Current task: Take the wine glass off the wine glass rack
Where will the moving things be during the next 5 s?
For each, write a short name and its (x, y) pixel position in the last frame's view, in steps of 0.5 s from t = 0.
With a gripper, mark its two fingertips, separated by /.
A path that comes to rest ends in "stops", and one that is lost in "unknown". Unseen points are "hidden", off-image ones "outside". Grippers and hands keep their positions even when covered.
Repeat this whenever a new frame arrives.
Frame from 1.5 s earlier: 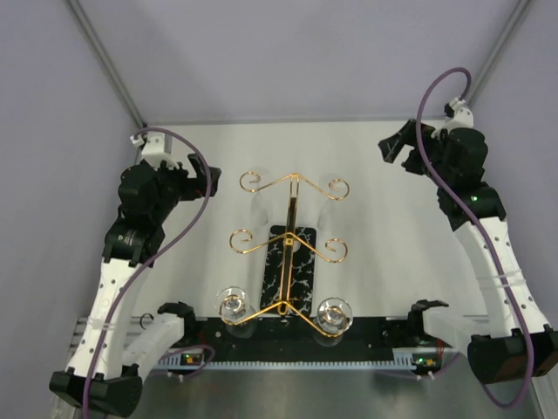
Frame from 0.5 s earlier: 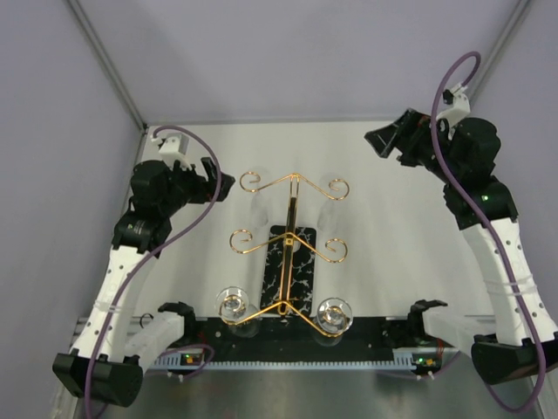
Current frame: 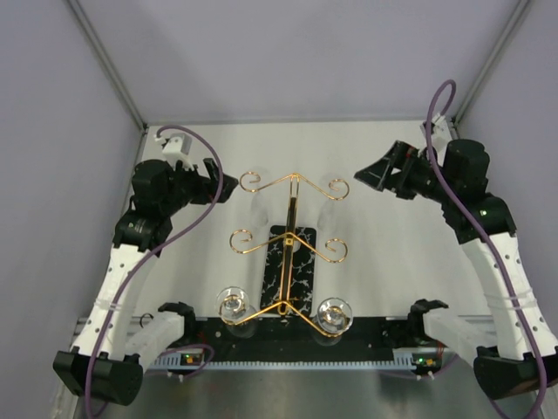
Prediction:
robot's left gripper: (210, 180)/(236, 181) (223, 189)/(244, 193) (230, 217)/(248, 219) (237, 233)/(250, 233) (243, 244)/(249, 243) (245, 245)/(248, 244) (245, 244)/(248, 243) (246, 244)/(248, 243) (246, 244)/(248, 243) (246, 243)/(248, 243) (244, 237)/(247, 235)
robot's right gripper: (356, 174)/(378, 181) (330, 203)/(346, 208) (332, 221)/(346, 226) (334, 232)/(344, 238) (331, 232)/(337, 237) (331, 237)/(335, 240) (334, 241)/(336, 244) (334, 245)/(335, 246) (336, 247)/(336, 248) (335, 246)/(336, 247) (334, 239)/(334, 240)

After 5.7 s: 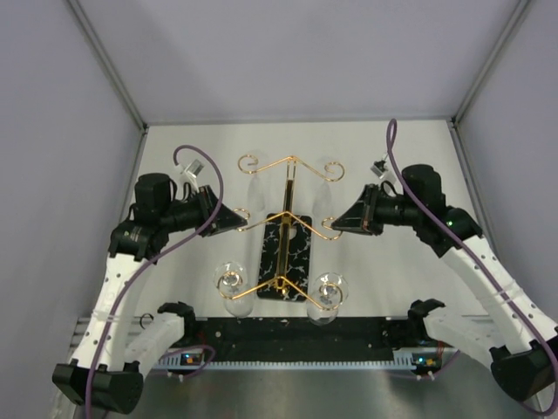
gold wine glass rack with black marble base: (285, 235) (288, 217) (293, 190) (296, 176) stops
clear wine glass: (326, 299) (333, 277) (339, 246) (341, 225) (340, 218) stops
robot's left gripper: (244, 223)/(246, 221) (247, 206)/(250, 205) (252, 183)/(255, 181) (257, 168)/(259, 166) (258, 163)/(261, 161) (260, 162)/(262, 159) (262, 163)/(268, 158) (257, 165)/(266, 160) (240, 161)/(254, 156) (221, 174)/(245, 169) (217, 187)/(241, 184)
robot's right gripper: (332, 225)/(332, 225) (334, 204)/(334, 205) (337, 174)/(338, 175) (337, 157)/(337, 157) (335, 151)/(336, 152) (336, 150)/(337, 151) (331, 144)/(336, 152) (332, 146)/(340, 155) (345, 148)/(357, 159) (352, 162)/(367, 172) (354, 189)/(369, 198)

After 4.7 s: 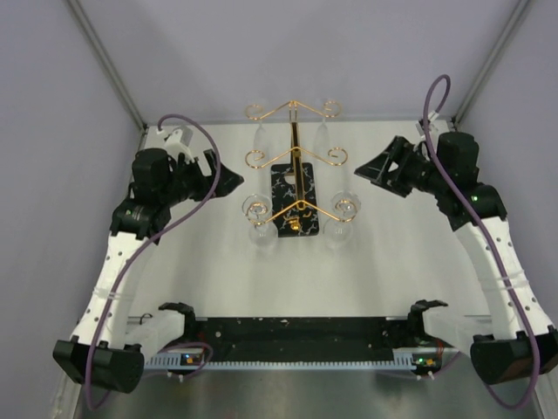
clear wine glass: (341, 220) (342, 220) (343, 219) (344, 218) (342, 218) (342, 218) (346, 221) (345, 222) (335, 219) (328, 198) (324, 172)
robot's left gripper: (217, 182)/(241, 178) (218, 191)/(242, 188) (219, 193)/(242, 190) (219, 194)/(242, 191) (220, 194)/(243, 191) (220, 194)/(243, 191) (220, 195)/(243, 191) (221, 195)/(244, 192) (223, 195)/(246, 192) (224, 196)/(246, 193) (219, 193)/(243, 190)
robot's right gripper: (356, 171)/(371, 180) (350, 194)/(362, 204) (349, 195)/(356, 202) (348, 197)/(353, 202) (343, 202)/(347, 205) (344, 204)/(345, 205) (350, 208)/(350, 209) (351, 213)/(351, 214) (340, 207)/(341, 207) (336, 189)/(336, 190) (332, 159)/(332, 159)

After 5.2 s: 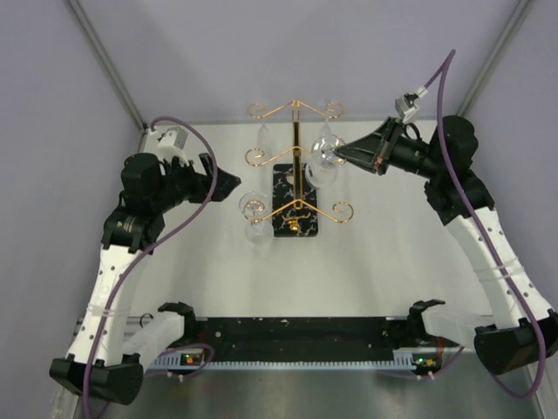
clear wine glass: (324, 161) (310, 155) (291, 155) (283, 148) (248, 164) (235, 165) (240, 156) (242, 154) (241, 156) (243, 155) (246, 150)
robot's left gripper: (214, 180)/(239, 179) (231, 155)/(248, 174) (233, 149)/(245, 178) (247, 166)/(241, 157) (249, 176)/(236, 164) (250, 185)/(238, 173) (251, 187)/(248, 180) (253, 187)/(251, 182) (256, 185)/(255, 182) (258, 184)/(258, 183) (260, 179)/(260, 179)
robot's right gripper: (335, 151)/(336, 151) (325, 145)/(325, 146) (305, 138)/(305, 138) (301, 149)/(301, 149) (267, 198)/(267, 197) (253, 211)/(253, 209) (254, 202)/(254, 200) (254, 201)/(254, 200) (254, 205)/(254, 204) (257, 206)/(257, 204) (281, 234)/(284, 198)

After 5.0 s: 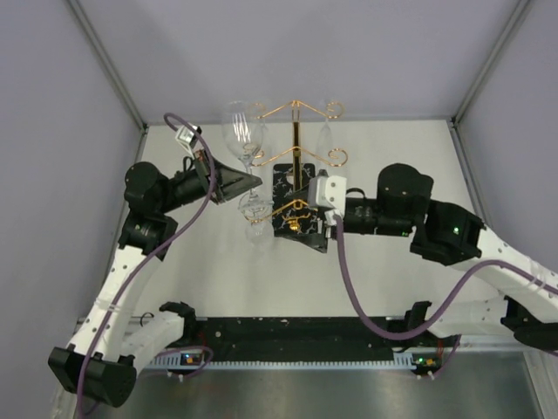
clear wine glass: (246, 149) (245, 172) (241, 237) (253, 258) (262, 272) (264, 275) (267, 277) (269, 279) (282, 279) (330, 263) (378, 206)
robot's left gripper: (261, 179)/(261, 179) (257, 206)/(257, 207) (248, 265)/(248, 267) (254, 291)/(253, 292) (259, 299)/(258, 300) (259, 301)/(259, 302) (261, 301)/(260, 302) (262, 300)/(261, 303) (269, 279)/(266, 295) (272, 259)/(274, 274) (274, 242)/(278, 257)
robot's right gripper: (283, 234)/(287, 197) (313, 205)/(325, 178) (293, 200)/(304, 179) (285, 223)/(295, 205) (276, 240)/(284, 226) (276, 251)/(279, 245) (277, 249)/(280, 245) (281, 246)/(282, 245) (294, 251)/(294, 250) (349, 244)/(350, 243) (404, 199)/(406, 199)

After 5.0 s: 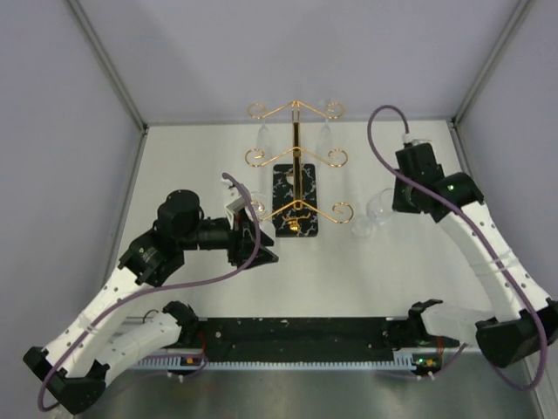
clear wine glass: (377, 211) (405, 133) (431, 147) (432, 148) (432, 149) (436, 153) (436, 153) (436, 153) hidden hidden hidden
robot's left gripper: (274, 243)/(278, 257) (272, 237)/(277, 251) (273, 236)/(280, 248) (274, 236)/(280, 248) (274, 237)/(281, 249) (275, 237)/(282, 249) (275, 238)/(282, 249) (273, 227)/(282, 238) (257, 189)/(272, 194) (235, 198)/(249, 195) (241, 205)/(252, 202)
robot's right gripper: (401, 204)/(402, 204) (432, 126)/(433, 127) (453, 144)/(454, 145) (452, 145)/(453, 145) (452, 144)/(453, 144) (449, 140)/(456, 142) (447, 132)/(465, 137) (448, 82)/(474, 91) (383, 131)/(407, 134) (374, 156)/(396, 156) (367, 160)/(389, 160)

